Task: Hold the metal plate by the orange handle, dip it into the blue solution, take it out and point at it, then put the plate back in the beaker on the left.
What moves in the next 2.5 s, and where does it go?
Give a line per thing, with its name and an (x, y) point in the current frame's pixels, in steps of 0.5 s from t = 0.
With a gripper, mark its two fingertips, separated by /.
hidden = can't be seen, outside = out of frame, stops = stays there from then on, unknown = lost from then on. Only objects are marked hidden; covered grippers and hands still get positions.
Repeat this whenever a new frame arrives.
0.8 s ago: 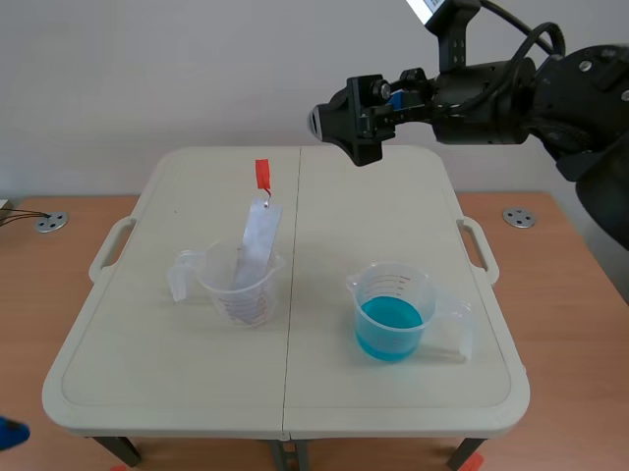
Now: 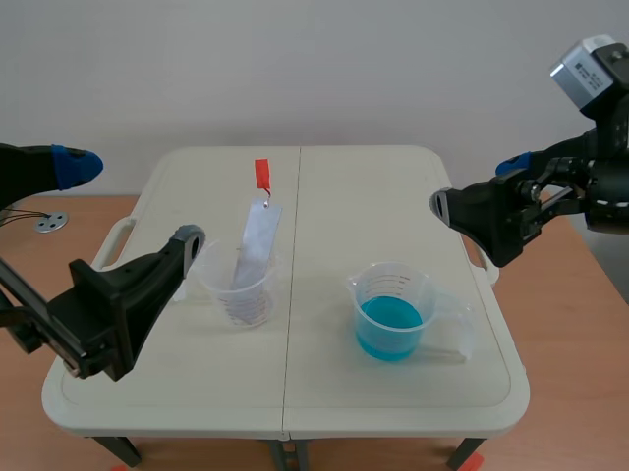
robot's left gripper: (83, 154)/(177, 210) (73, 113)/(174, 172) stops
robot's right gripper: (438, 199)/(496, 172) (428, 209)/(489, 169) (410, 239)/(476, 203) (410, 239)/(476, 203) (411, 246)/(476, 208) (411, 254)/(476, 215)

